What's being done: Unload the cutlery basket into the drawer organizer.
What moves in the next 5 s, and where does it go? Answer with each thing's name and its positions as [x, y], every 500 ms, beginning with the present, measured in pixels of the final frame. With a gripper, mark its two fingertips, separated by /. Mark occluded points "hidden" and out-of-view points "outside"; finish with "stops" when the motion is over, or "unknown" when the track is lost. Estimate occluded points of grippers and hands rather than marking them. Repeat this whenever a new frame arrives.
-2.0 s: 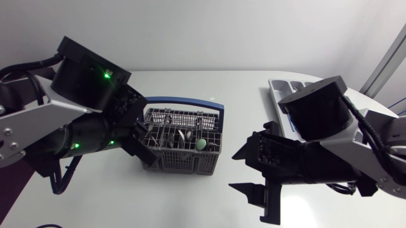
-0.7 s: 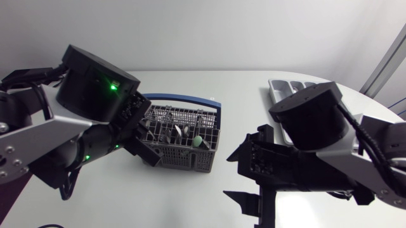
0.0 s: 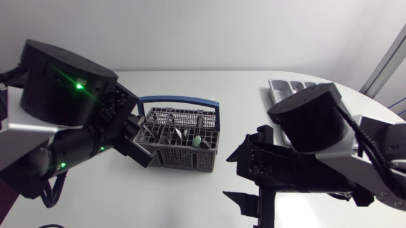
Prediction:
metal teaspoon: [148, 130] [138, 120] [161, 151] [170, 158] [177, 164] [179, 166] [180, 168] [207, 175] [270, 170] [295, 157] [319, 144]
robot's left gripper: [138, 124]/[138, 124] [128, 118]/[128, 118] [149, 146]/[149, 147] [164, 157]/[164, 157] [166, 158]/[166, 158] [164, 157]/[164, 158] [162, 157]/[167, 163] [146, 129]/[163, 140] [153, 124]/[171, 133] [157, 135]/[179, 140] [154, 142]/[178, 143]
robot's right gripper: [224, 196]/[228, 162] [222, 195]/[227, 162] [216, 191]/[224, 156] [195, 194]/[203, 161] [178, 186]/[184, 163] [178, 180]/[180, 173] [181, 180]/[181, 179] [215, 185]/[215, 185] [272, 178]/[272, 178] [317, 161]/[317, 161] [333, 140]/[333, 140]

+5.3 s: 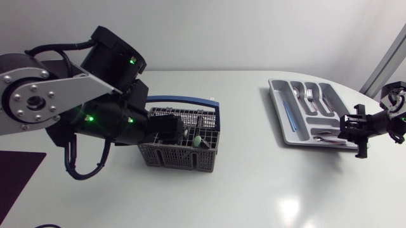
white plastic spoon: hidden hidden hidden hidden hidden hidden hidden [180, 139] [180, 136] [177, 128] [175, 118]
robot's left gripper: [152, 144]/[182, 143] [154, 144]/[185, 143] [162, 145]/[188, 143] [172, 146]/[188, 144] [176, 146]/[187, 144] [172, 142]/[182, 139] [176, 139]/[184, 137] [178, 135]/[182, 135] [180, 134]/[181, 134] [178, 122]/[179, 122] [174, 108]/[174, 108]
robot's right gripper: [337, 139]/[337, 139] [340, 142]/[341, 131] [328, 135]/[334, 111] [292, 140]/[300, 112] [274, 147]/[283, 117] [271, 155]/[279, 125] [270, 158]/[277, 128] [270, 160]/[277, 130] [268, 161]/[275, 131] [267, 162]/[274, 131] [261, 159]/[269, 127]

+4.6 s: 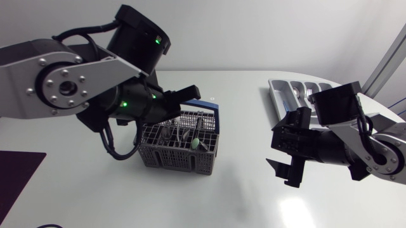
white plastic spoon: [177, 127] [175, 115] [191, 127] [204, 136] [206, 142] [206, 145] [220, 153] [284, 140] [326, 131] [340, 129] [343, 131]
robot's left gripper: [177, 118]/[178, 117] [174, 106]/[174, 105] [187, 115]/[188, 114] [203, 127]/[204, 127] [204, 129]/[204, 129] [201, 131]/[205, 130] [186, 111]/[212, 98] [171, 125]/[202, 112] [171, 144]/[206, 145] [181, 142]/[215, 143] [191, 138]/[228, 137]
robot's right gripper: [267, 162]/[273, 131] [257, 156]/[266, 123] [223, 157]/[233, 120] [195, 161]/[203, 135] [197, 147]/[200, 138] [197, 145]/[197, 143] [207, 161]/[207, 161] [276, 146]/[276, 146] [320, 135]/[320, 135] [335, 132]/[335, 132] [339, 133]/[339, 132]

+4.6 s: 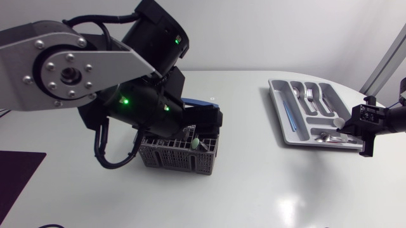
white plastic spoon: [341, 129] [343, 132] [338, 135] [332, 138] hidden hidden hidden hidden hidden hidden hidden
metal teaspoon: [203, 149] [203, 149] [203, 149] [203, 149] [203, 149] [203, 149] [203, 149] [203, 144] [202, 135] [201, 127] [205, 128]
robot's left gripper: [182, 140]/[217, 141] [192, 140]/[229, 140] [197, 143]/[233, 147] [192, 158]/[227, 147] [193, 156]/[217, 142] [197, 157]/[210, 149] [201, 150]/[205, 147] [204, 146]/[204, 146] [202, 133]/[202, 133] [201, 117]/[201, 117] [204, 117]/[204, 116]
robot's right gripper: [336, 133]/[336, 133] [338, 136]/[339, 133] [338, 145]/[339, 134] [332, 132]/[338, 115] [308, 132]/[318, 113] [280, 146]/[291, 126] [269, 157]/[278, 136] [267, 157]/[276, 136] [264, 160]/[274, 138] [260, 159]/[270, 136] [235, 158]/[246, 134]

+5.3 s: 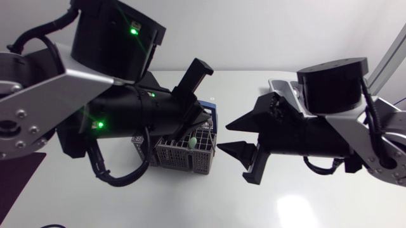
metal teaspoon: [211, 133] [212, 135] [213, 137] [224, 138] [273, 137] [317, 136] [333, 136] [335, 136] [335, 137] hidden hidden
robot's left gripper: [209, 122]/[209, 122] [210, 125]/[211, 125] [208, 126]/[208, 125] [203, 128]/[222, 102] [182, 116]/[203, 89] [169, 120]/[194, 102] [152, 125]/[181, 116] [142, 135]/[172, 133] [139, 138]/[170, 138] [150, 128]/[178, 132] [153, 133]/[177, 141]
robot's right gripper: [216, 148]/[226, 129] [203, 144]/[209, 134] [204, 142]/[205, 142] [213, 145]/[213, 145] [270, 148]/[270, 148] [312, 138]/[312, 138] [332, 138]/[332, 138] [334, 139]/[334, 136] [326, 139]/[329, 124] [297, 146]/[303, 125] [272, 154]/[277, 131]

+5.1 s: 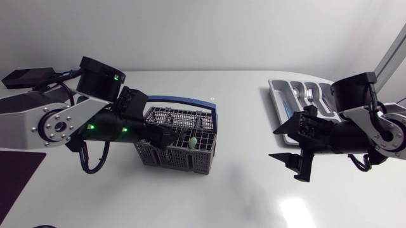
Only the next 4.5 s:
metal teaspoon: hidden hidden [163, 141] [162, 141] [162, 141] [162, 141] [162, 141] [162, 140] [160, 136] [155, 126]
robot's left gripper: [156, 134]/[178, 142] [163, 140]/[182, 148] [144, 140]/[164, 146] [145, 138]/[162, 144] [148, 139]/[161, 143] [158, 139]/[165, 141] [164, 141]/[165, 142] [165, 139]/[165, 139] [162, 130]/[162, 130] [156, 121]/[157, 121]
robot's right gripper: [269, 157]/[274, 134] [265, 161]/[270, 138] [261, 165]/[266, 142] [253, 168]/[257, 145] [246, 173]/[250, 149] stops

